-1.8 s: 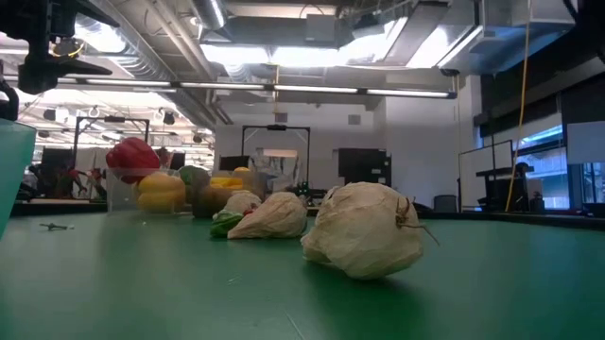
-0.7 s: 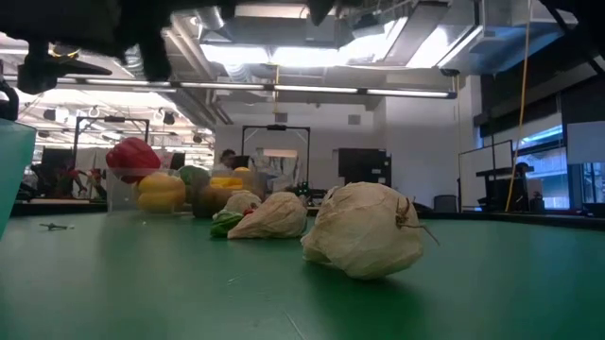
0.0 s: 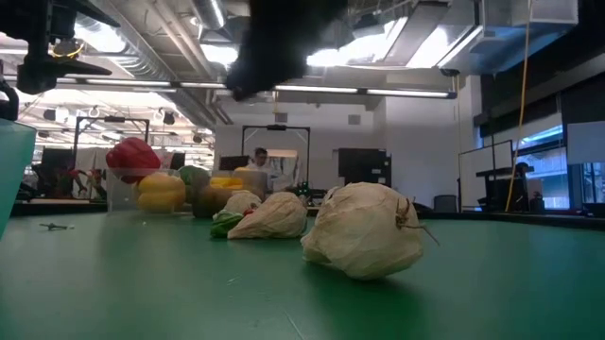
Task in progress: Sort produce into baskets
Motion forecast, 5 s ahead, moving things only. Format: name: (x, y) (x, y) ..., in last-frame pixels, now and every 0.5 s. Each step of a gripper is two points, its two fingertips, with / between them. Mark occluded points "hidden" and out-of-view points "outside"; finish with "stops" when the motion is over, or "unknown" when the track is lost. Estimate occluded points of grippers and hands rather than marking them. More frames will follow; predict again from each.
round white garlic bulb: (272, 217) (241, 217) (210, 217) (183, 217) stops
small green vegetable: hidden hidden hidden (287, 220) (288, 219) (282, 185) hidden hidden hidden hidden hidden
robot's right gripper: (217, 68)/(228, 84) (254, 171)/(277, 177) (264, 203)/(288, 206) (277, 216)/(301, 217) (281, 216)/(293, 216) (275, 184)/(281, 186) outside outside outside outside (126, 64)/(155, 85)

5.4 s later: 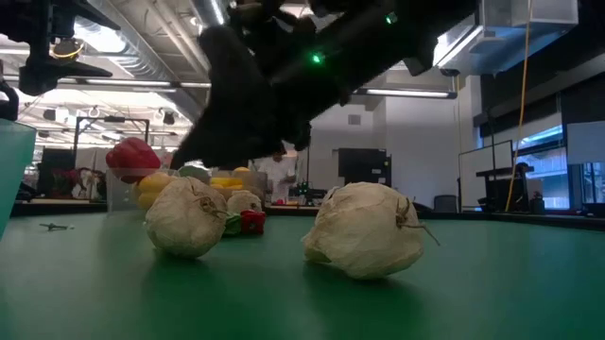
ridged green gourd: (230, 225) hidden hidden (262, 225) (264, 225) (269, 225) (271, 226) (271, 226) (271, 225) (272, 224) (222, 170)
robot's right gripper: (174, 144)/(202, 153) (183, 214)/(212, 215) (200, 228)/(232, 226) (209, 225)/(228, 225) (120, 97)/(139, 110) (228, 142)/(240, 142) (278, 98)/(290, 112) (254, 146)/(289, 168) (249, 213)/(282, 221) (257, 219)/(279, 223) (242, 204)/(252, 208)

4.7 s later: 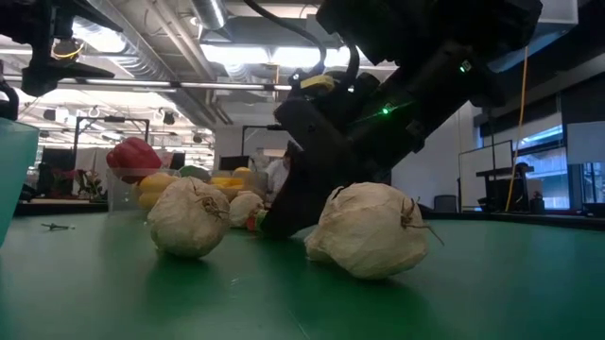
ridged green gourd: (272, 223) (189, 135) hidden hidden hidden hidden hidden hidden hidden hidden hidden
robot's right gripper: (258, 218)/(274, 221) (185, 130)/(194, 139) outside outside outside outside/(177, 11) (262, 109)/(285, 122) (253, 175)/(281, 183) (240, 179)/(268, 188) (243, 214)/(274, 218) (255, 220)/(269, 221)

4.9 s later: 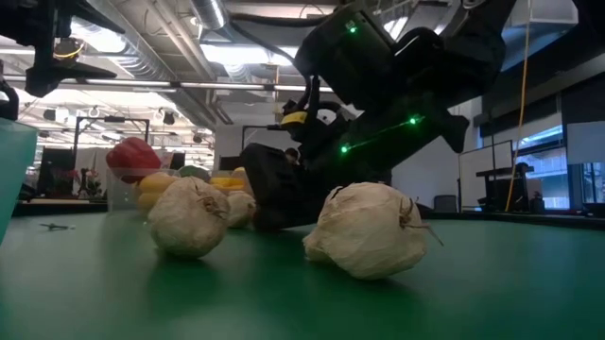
long-stemmed white garlic bulb: (237, 209) (233, 209) (233, 209) (233, 209) (233, 209) (233, 209) (233, 209) (233, 209) (233, 209) (233, 209) (212, 170)
robot's right gripper: (252, 219)/(272, 221) (204, 184)/(213, 186) outside outside outside outside outside/(241, 17) (228, 115)/(245, 130) (212, 181)/(242, 189) (212, 206)/(241, 211) (218, 206)/(237, 211)

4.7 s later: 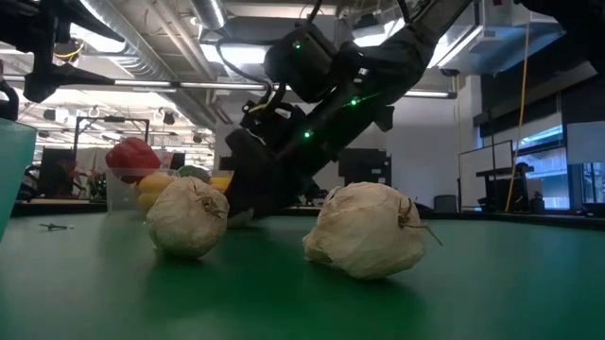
long-stemmed white garlic bulb: (233, 209) (197, 144) (162, 79) (140, 40) hidden hidden hidden hidden hidden hidden hidden
robot's left gripper: (116, 82)/(124, 43) (116, 82)/(124, 43) (115, 82)/(125, 42) (113, 79)/(122, 36) (123, 13)/outside outside outside (157, 4)/outside (158, 3)/outside (159, 1)/outside outside
robot's right gripper: (213, 205)/(240, 210) (217, 204)/(232, 209) (163, 115)/(178, 127) outside outside outside outside outside outside stops

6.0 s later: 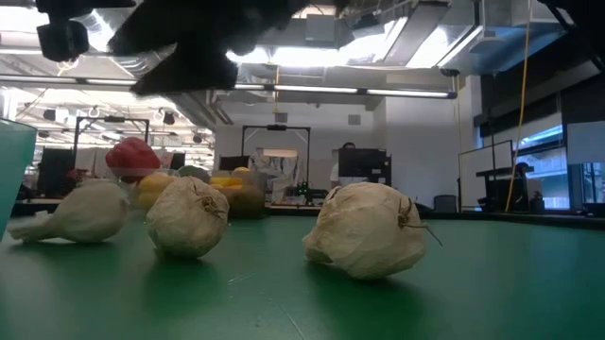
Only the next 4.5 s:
long-stemmed white garlic bulb: (82, 214) (85, 214) (85, 214) (86, 213) (116, 163) (154, 106) hidden hidden hidden hidden
robot's left gripper: (133, 3)/outside (142, 9)/(142, 0) (142, 12)/(142, 3) (142, 12)/(142, 4) (142, 12)/(142, 4) outside (161, 6)/outside (185, 6)/outside outside outside
robot's right gripper: (109, 21)/(135, 69) (63, 92)/(107, 123) (60, 198)/(111, 203) (65, 190)/(100, 195) (93, 152)/(112, 160) (179, 62)/(189, 73) outside outside outside outside

